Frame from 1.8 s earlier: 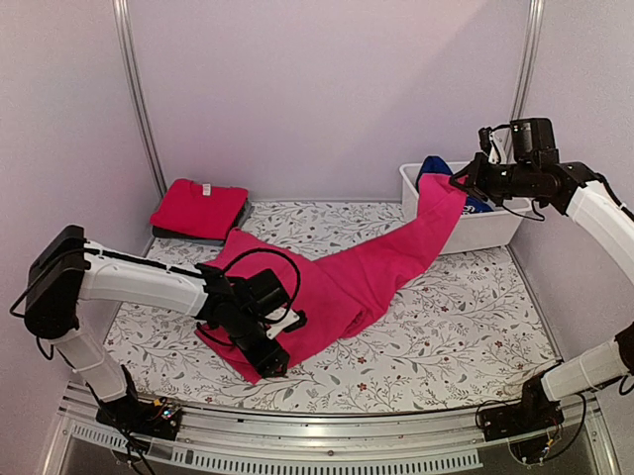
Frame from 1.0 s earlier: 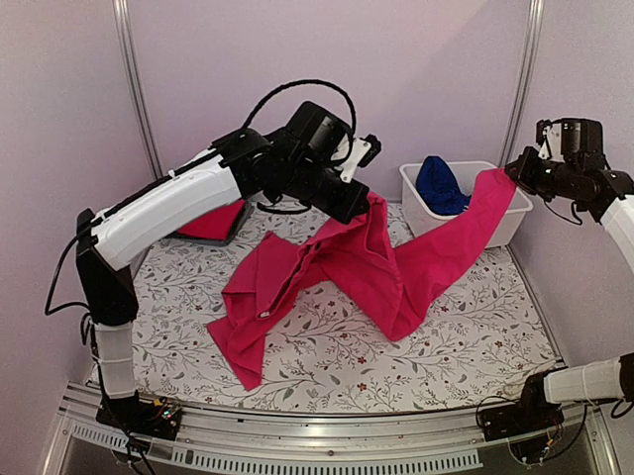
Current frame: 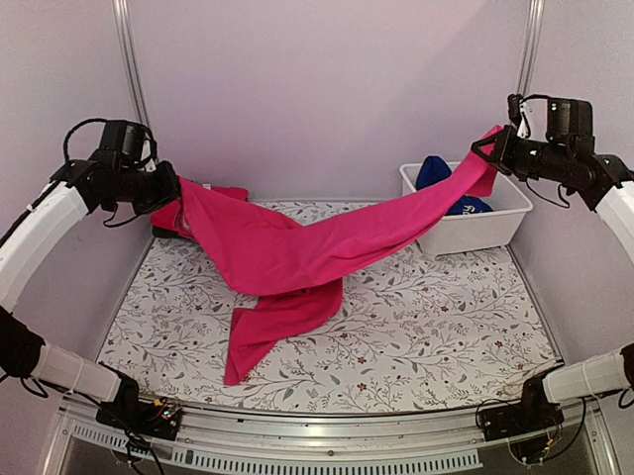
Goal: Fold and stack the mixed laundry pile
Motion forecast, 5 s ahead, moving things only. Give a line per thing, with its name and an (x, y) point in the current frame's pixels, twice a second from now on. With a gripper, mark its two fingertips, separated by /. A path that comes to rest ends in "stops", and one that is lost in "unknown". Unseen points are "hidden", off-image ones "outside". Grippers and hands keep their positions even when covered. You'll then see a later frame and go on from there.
pink trousers: (307, 247) (260, 290) (242, 291) (235, 291) (234, 291) (264, 280) (301, 271) (302, 299) (300, 300) (300, 320) (300, 320)
robot's left gripper: (179, 192)/(180, 191) (125, 234)/(126, 233) (118, 235)/(120, 234) (124, 237)/(125, 236) (127, 237)/(128, 236) (131, 235)/(133, 234) (123, 227)/(124, 226) (123, 253)/(124, 252) (121, 260)/(122, 260) (112, 255)/(133, 240) (287, 245)/(301, 255)
robot's right gripper: (472, 148)/(472, 148) (359, 265)/(360, 265) (278, 306)/(286, 299) (229, 356)/(240, 331) (236, 374)/(245, 351) (344, 320)/(345, 319) (483, 254)/(484, 255) (500, 293)/(501, 293) (461, 297)/(463, 298) (431, 292)/(462, 300) (402, 314)/(423, 317)

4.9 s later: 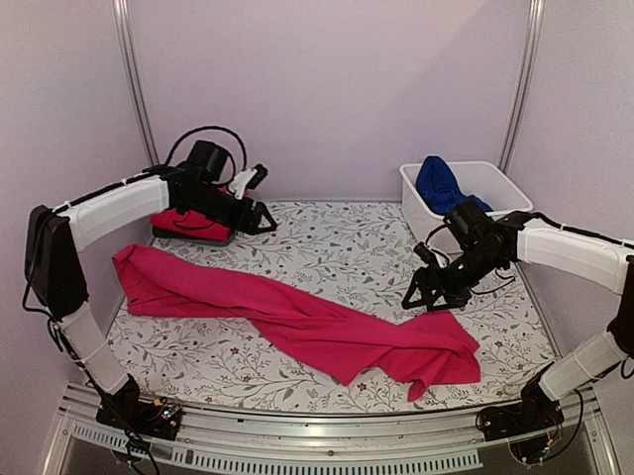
pink trousers: (300, 320) (300, 320) (300, 319) (303, 315) (307, 313) (307, 313) (307, 313) (309, 313) (313, 306) (316, 307) (329, 309)
robot's left gripper: (250, 221)/(270, 225) (309, 282)/(315, 300) (322, 304)/(324, 320) (336, 255)/(336, 255) (303, 256)/(305, 257) (293, 246)/(307, 250) (282, 207)/(300, 213) (276, 216)/(296, 221) (283, 214)/(302, 220) (259, 218)/(281, 224) (230, 236)/(252, 241)
robot's right gripper: (404, 306)/(427, 309) (404, 331)/(425, 335) (412, 342)/(421, 342) (414, 353)/(414, 353) (402, 329)/(421, 325) (405, 290)/(426, 279) (398, 310)/(412, 299) (394, 280)/(395, 279) (446, 232)/(446, 232) (482, 259)/(483, 259) (502, 249)/(516, 253)

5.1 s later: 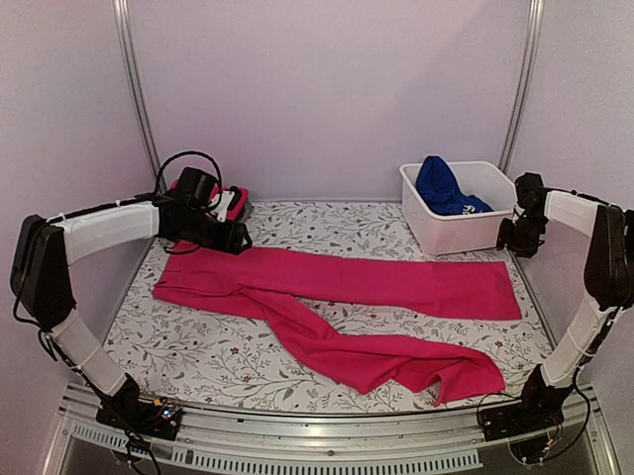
pink trousers: (331, 310) (331, 310) (322, 310) (317, 310) (317, 310) (317, 310) (317, 310) (314, 303) stops
robot's left gripper: (228, 240)/(250, 244) (198, 263)/(214, 256) (159, 294)/(170, 284) (191, 236)/(210, 231) (238, 251)/(258, 259) (241, 249)/(260, 259) (251, 255)/(256, 258) (252, 248)/(252, 248) (246, 216)/(257, 221) (177, 245)/(198, 239) (147, 290)/(163, 279)
robot's right gripper: (498, 247)/(516, 253) (446, 266)/(464, 271) (443, 296)/(461, 299) (433, 264)/(452, 265) (388, 285)/(404, 282) (340, 314)/(350, 305) (346, 312)/(354, 304) (362, 328)/(362, 328) (377, 292)/(389, 286) (400, 300)/(413, 297) (415, 286)/(432, 286)

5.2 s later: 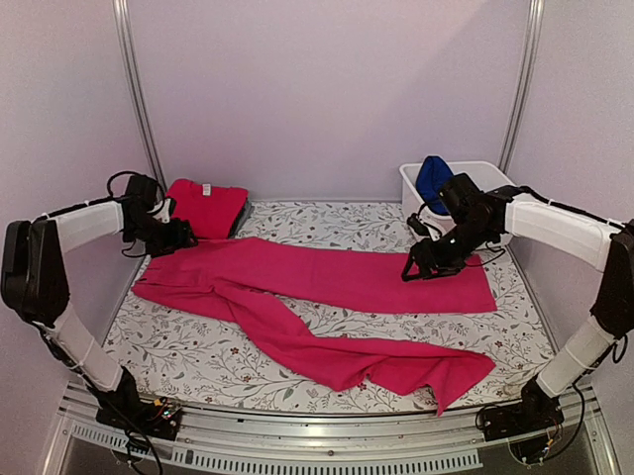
pink trousers: (313, 304) (313, 304) (313, 304) (316, 297) (318, 293) (317, 292) (321, 292) (332, 293) stops
robot's left gripper: (175, 251)/(198, 244) (292, 297)/(303, 313) (286, 317)/(293, 337) (270, 273)/(270, 273) (238, 275)/(238, 275) (233, 268)/(243, 273) (202, 235)/(234, 237) (148, 236)/(176, 219) (136, 284)/(164, 262) (155, 314)/(163, 304) (160, 276)/(172, 262)
robot's right gripper: (404, 279)/(423, 278) (422, 349)/(450, 348) (422, 367)/(448, 361) (426, 306)/(426, 306) (421, 300)/(443, 298) (434, 308)/(451, 313) (437, 319)/(438, 319) (528, 300)/(529, 301) (520, 297)/(533, 306) (466, 263)/(483, 272) (455, 264)/(471, 271)

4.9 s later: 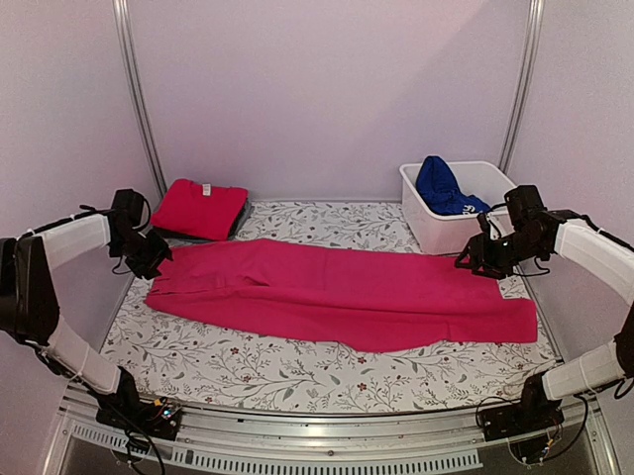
pink trousers: (335, 295) (335, 295) (340, 295) (350, 293) (358, 292) (357, 292) (357, 292) (357, 292) (352, 292) (325, 306) (314, 317)
robot's left gripper: (160, 273)/(171, 260) (158, 316)/(170, 301) (168, 280)/(168, 280) (220, 214)/(220, 214) (211, 210)/(231, 191) (183, 241)/(199, 223) (192, 243)/(207, 226) (194, 241)/(203, 231) (178, 218)/(179, 217) (124, 295)/(125, 294) (102, 329)/(106, 325)
robot's right gripper: (456, 264)/(472, 271) (453, 268)/(468, 274) (452, 269)/(468, 275) (453, 273)/(469, 279) (437, 263)/(454, 269) (429, 271)/(445, 276) (432, 275)/(449, 281) (433, 276)/(450, 282) (436, 286)/(455, 291) (443, 307)/(464, 311) (453, 302)/(471, 309)

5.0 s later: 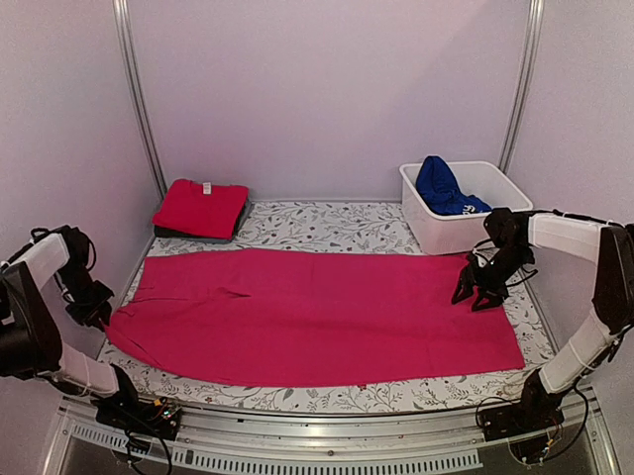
pink trousers: (313, 318) (313, 318) (313, 318) (313, 318) (313, 318) (320, 318) (331, 318) (337, 318) (333, 318) stops
robot's left gripper: (102, 329)/(106, 325) (120, 280)/(145, 254) (180, 287)/(209, 274) (198, 271)/(226, 262) (205, 263)/(232, 255) (240, 268)/(267, 269) (283, 261)/(308, 272) (289, 275)/(315, 285) (217, 261)/(247, 255) (171, 281)/(199, 262) (175, 287)/(198, 266)
robot's right gripper: (453, 302)/(471, 309) (438, 259)/(452, 268) (419, 250)/(430, 254) (440, 239)/(453, 243) (439, 269)/(451, 276) (432, 251)/(447, 260) (447, 251)/(463, 261) (446, 275)/(460, 285) (462, 273)/(474, 287) (473, 258)/(488, 275) (466, 289)/(480, 306)

